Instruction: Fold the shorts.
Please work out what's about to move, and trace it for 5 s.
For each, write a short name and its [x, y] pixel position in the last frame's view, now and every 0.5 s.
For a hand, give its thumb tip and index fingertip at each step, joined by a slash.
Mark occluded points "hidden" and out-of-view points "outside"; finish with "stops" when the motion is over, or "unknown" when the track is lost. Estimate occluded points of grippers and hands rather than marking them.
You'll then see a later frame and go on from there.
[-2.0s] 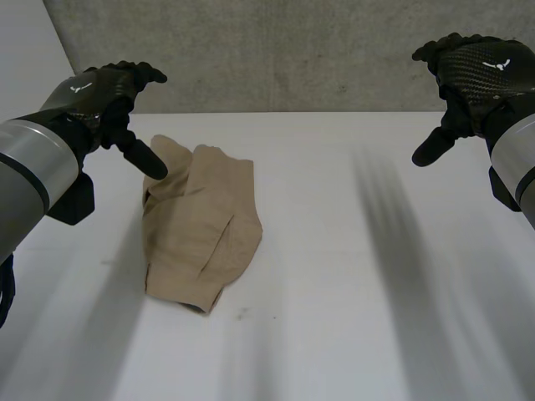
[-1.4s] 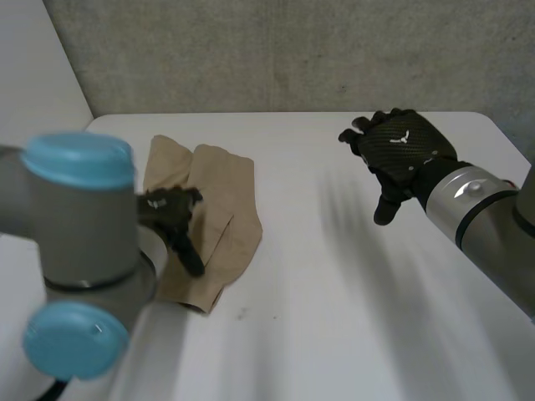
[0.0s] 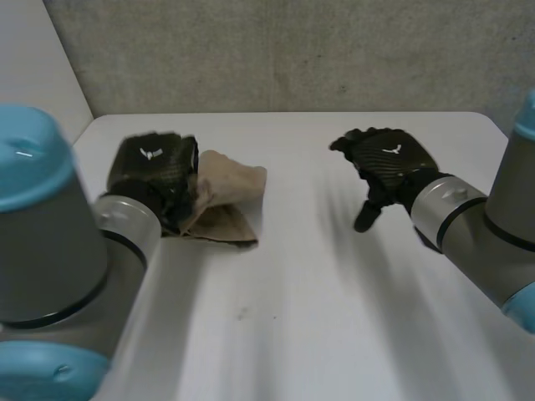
khaki shorts: [206, 200] [212, 186] [237, 163] [211, 221] [124, 150] [273, 284] [273, 284] [267, 283] stops
left robot hand: [191, 204]/[193, 171] [173, 163]/[176, 130] [156, 129]/[159, 94] [83, 135]/[85, 114] [150, 4]/[155, 0] [329, 267]/[372, 179] [214, 348]/[239, 278] [201, 368]/[223, 340] [207, 369]/[227, 338] [214, 356]/[229, 333] [220, 365]/[237, 348]
right robot hand: [360, 227]/[332, 147] [345, 178]/[328, 129] [391, 97]/[383, 71] [356, 243]/[324, 156] [428, 207]/[423, 119] [441, 226]/[425, 145] [420, 298]/[380, 244] [393, 277]/[372, 251] [390, 267]/[380, 248] stops

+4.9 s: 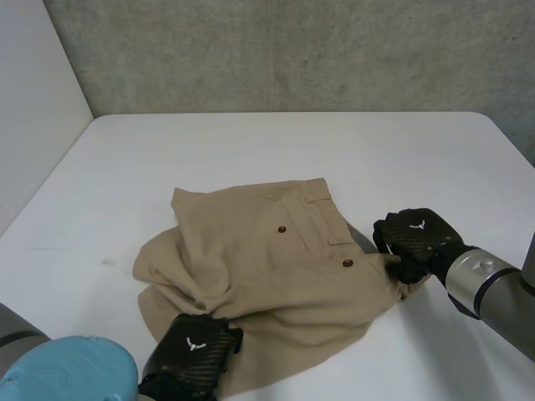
khaki shorts: [266, 282] [266, 282] [265, 277] [269, 204] [284, 179] [304, 209] [288, 221] [288, 221] [286, 221] [283, 218] [282, 217]
left robot hand: [220, 364]/[237, 348] [222, 366]/[239, 347] [216, 351]/[231, 331] [114, 178]/[123, 153] [96, 87]/[100, 63] [171, 111]/[173, 94] [194, 129]/[190, 54] [193, 285]/[206, 217] [222, 354]/[239, 297] [217, 306]/[222, 255] [204, 288]/[211, 243]
right robot hand: [391, 269]/[382, 251] [390, 272]/[380, 253] [392, 271]/[383, 253] [452, 177]/[449, 153] [460, 121]/[459, 94] [412, 125]/[409, 101] [397, 145]/[400, 57] [440, 263]/[430, 237] [431, 266]/[417, 241] [406, 253]/[383, 201] [401, 239]/[368, 180]

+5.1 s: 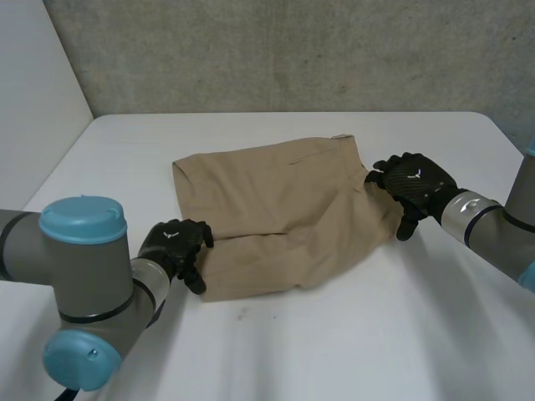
khaki shorts: [283, 217] [285, 217] [286, 218] [286, 217] [285, 214] [286, 210] [288, 238] [290, 241] stops
left robot hand: [200, 289]/[210, 245] [203, 298]/[214, 252] [209, 313]/[222, 267] [213, 300]/[222, 258] [212, 278]/[216, 239] [204, 255]/[208, 229] [192, 246]/[196, 220] [189, 261]/[198, 200] [209, 317]/[221, 264] [217, 271]/[219, 243] [195, 285]/[205, 239]
right robot hand: [402, 236]/[368, 179] [411, 237]/[380, 194] [408, 230]/[387, 202] [409, 238]/[388, 207] [407, 237]/[386, 207] [412, 217]/[399, 197] [420, 260]/[410, 241] [407, 253]/[402, 234] [402, 256]/[397, 236] [397, 260]/[391, 239] [394, 262]/[388, 240]

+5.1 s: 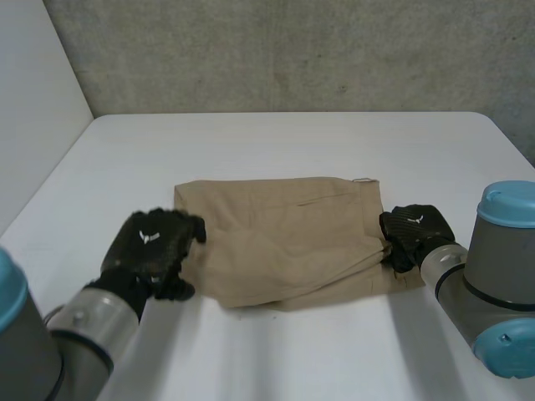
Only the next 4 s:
khaki shorts: [293, 241] [291, 241] [293, 240] [293, 240] [280, 177] [297, 200] [282, 108] [274, 130] [277, 251]
left robot hand: [189, 292]/[201, 240] [197, 316]/[211, 268] [206, 295]/[217, 256] [210, 268]/[214, 250] [147, 183]/[153, 160] [148, 148]/[154, 128] [129, 75]/[135, 52] [135, 165]/[144, 141] [176, 336]/[190, 316]
right robot hand: [393, 262]/[387, 240] [391, 267]/[385, 244] [387, 272]/[380, 249] [387, 272]/[380, 249] [459, 154]/[449, 128] [448, 142]/[439, 117] [431, 97]/[424, 69] [428, 161]/[413, 126] [417, 289]/[392, 251]

